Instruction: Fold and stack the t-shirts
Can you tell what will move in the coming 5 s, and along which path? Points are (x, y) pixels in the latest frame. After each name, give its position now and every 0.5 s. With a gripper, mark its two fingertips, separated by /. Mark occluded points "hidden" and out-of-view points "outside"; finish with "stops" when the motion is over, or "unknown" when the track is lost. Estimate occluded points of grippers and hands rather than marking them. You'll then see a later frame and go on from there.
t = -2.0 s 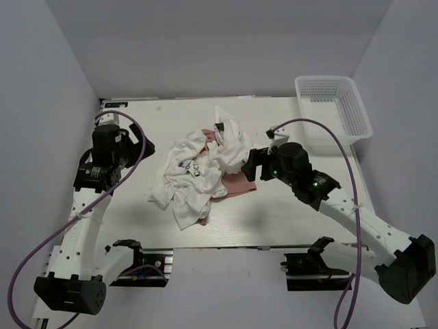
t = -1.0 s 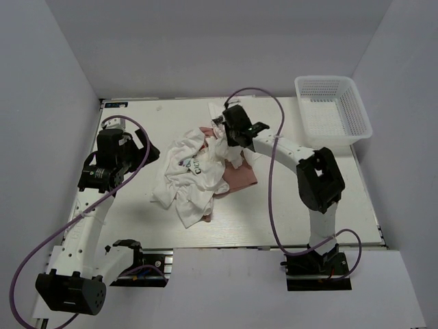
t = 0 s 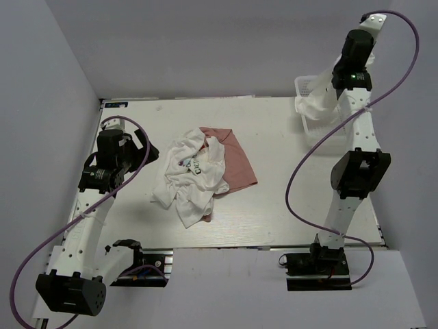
white t-shirt with dark label: (327, 93) (333, 117) (333, 118) (333, 118) (333, 118) (333, 118) (333, 118) hidden hidden hidden hidden
white t-shirt with printed lettering: (190, 175) (190, 175) (190, 175) (192, 173) (202, 157) (290, 87) (338, 78) (327, 110) stops
robot's left gripper: (136, 161)/(157, 151) (136, 161)/(157, 151) (136, 162)/(157, 152) (135, 162)/(156, 152) (135, 162)/(156, 152) (135, 162)/(156, 152) (137, 165)/(158, 155) (137, 165)/(158, 155) (145, 172)/(165, 162) (173, 179)/(191, 174) (183, 188)/(192, 187)
robot's right gripper: (360, 52)/(362, 53) (320, 98)/(341, 102) (226, 138)/(244, 130) (207, 178)/(213, 174) (212, 116)/(213, 116) (318, 20)/(319, 20) outside (343, 80)/(343, 80) (323, 104)/(344, 109) (262, 140)/(283, 140) (242, 166)/(261, 164)

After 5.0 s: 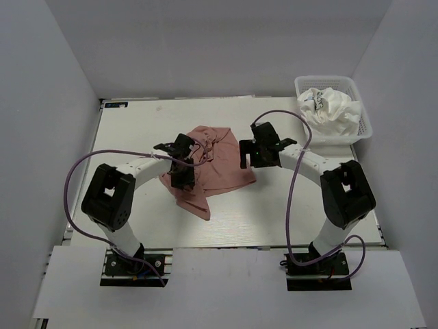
dusty pink t-shirt: (207, 169) (209, 168) (214, 160) (221, 133) (235, 150) (234, 179) (233, 179) (233, 179) (233, 179) (230, 175) (213, 162)
robot's left gripper: (183, 188)/(192, 187) (189, 171)/(189, 171) (170, 132)/(170, 132) (94, 109)/(94, 109) (114, 115)/(114, 115) (165, 169)/(173, 166) (151, 171)/(172, 162) (152, 187)/(169, 180) (163, 183)/(163, 183) (163, 176)/(163, 176) (156, 119)/(156, 119)
robot's right gripper: (242, 166)/(261, 164) (242, 173)/(245, 173) (266, 135)/(266, 135) (360, 92)/(360, 92) (360, 94)/(360, 94) (296, 148)/(296, 148) (272, 153)/(294, 154) (239, 208)/(257, 199) (233, 220)/(251, 208) (243, 212)/(243, 212) (257, 153)/(257, 153)

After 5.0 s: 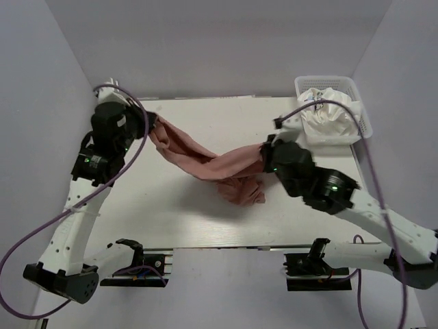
dusty pink t-shirt: (213, 162) (203, 150) (186, 171) (190, 175) (219, 171) (223, 168) (223, 169) (222, 180) (221, 186) stops
robot's left gripper: (153, 114)/(153, 114) (69, 65)/(69, 65) (16, 77)/(16, 77) (120, 57)/(120, 57) (163, 98)/(178, 89) (160, 110)/(179, 101) (169, 168)/(187, 160) (160, 204)/(177, 192) (156, 171)/(174, 158) (168, 168)/(186, 158) (163, 168)/(181, 159)
robot's right gripper: (261, 148)/(261, 148) (326, 88)/(326, 88) (348, 110)/(348, 110) (287, 107)/(287, 107) (270, 102)/(288, 100) (262, 121)/(283, 118) (263, 177)/(283, 177) (254, 206)/(274, 205) (252, 164)/(274, 164) (263, 144)/(282, 140) (260, 140)/(278, 133)

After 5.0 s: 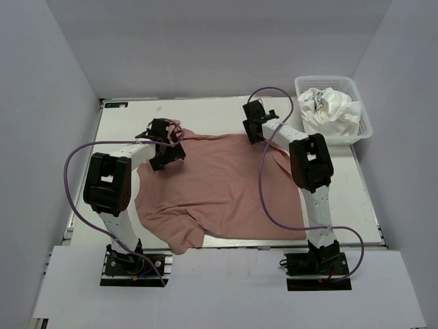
dusty pink t-shirt: (219, 188) (213, 188) (211, 188) (211, 188) (211, 187) (210, 184) (210, 184) (210, 182) (210, 169) (216, 152) (216, 152)
robot's left gripper: (163, 168)/(181, 159) (152, 173)/(170, 164) (156, 170)/(174, 161) (159, 140)/(177, 132) (168, 135)/(168, 135) (173, 110)/(189, 102) (153, 109)/(173, 101) (157, 140)/(175, 134) (161, 129)/(179, 123) (170, 113)/(186, 106) (158, 158)/(176, 148)
robot's right gripper: (260, 140)/(278, 133) (280, 136)/(298, 131) (260, 131)/(279, 126) (245, 175)/(263, 172) (243, 177)/(261, 175) (244, 177)/(262, 175) (249, 165)/(269, 165) (254, 153)/(272, 155) (258, 135)/(276, 137) (263, 120)/(280, 120) (261, 137)/(282, 136)

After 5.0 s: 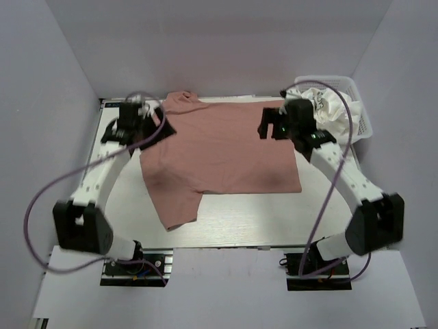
dusty pink t-shirt: (216, 152) (216, 152) (216, 152) (216, 152) (216, 152) (217, 150) (218, 144) (218, 137) (217, 133) (217, 133) (218, 143)
robot's left gripper: (157, 142)/(175, 132) (158, 225)/(175, 212) (162, 231)/(175, 218) (170, 224)/(170, 224) (169, 219)/(169, 219) (168, 200)/(168, 200) (172, 172)/(172, 172) (173, 136)/(173, 136) (164, 124)/(179, 112) (158, 153)/(174, 141) (155, 171)/(170, 158)
robot's right gripper: (259, 129)/(279, 128) (269, 159)/(290, 161) (271, 170)/(291, 174) (283, 185)/(304, 192) (286, 191)/(303, 198) (292, 187)/(292, 187) (290, 171)/(290, 171) (287, 143)/(287, 143) (279, 125)/(294, 129) (262, 142)/(281, 145) (264, 164)/(283, 168)

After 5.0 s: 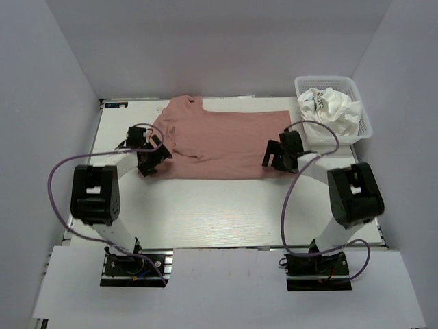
dusty pink t-shirt: (218, 143) (214, 168) (213, 174) stops
robot's left gripper: (155, 171)/(170, 158) (144, 201)/(161, 185) (165, 195)/(182, 182) (177, 157)/(193, 146) (175, 155)/(192, 144) (171, 179)/(189, 169) (183, 156)/(199, 146) (178, 124)/(196, 116) (171, 122)/(188, 118) (163, 116)/(178, 114) (163, 116)/(174, 114)
robot's right gripper: (264, 164)/(283, 168) (260, 188)/(280, 192) (258, 184)/(278, 188) (260, 182)/(280, 186) (261, 179)/(281, 182) (260, 180)/(281, 183) (261, 180)/(281, 183) (264, 161)/(285, 164) (274, 149)/(295, 154) stops

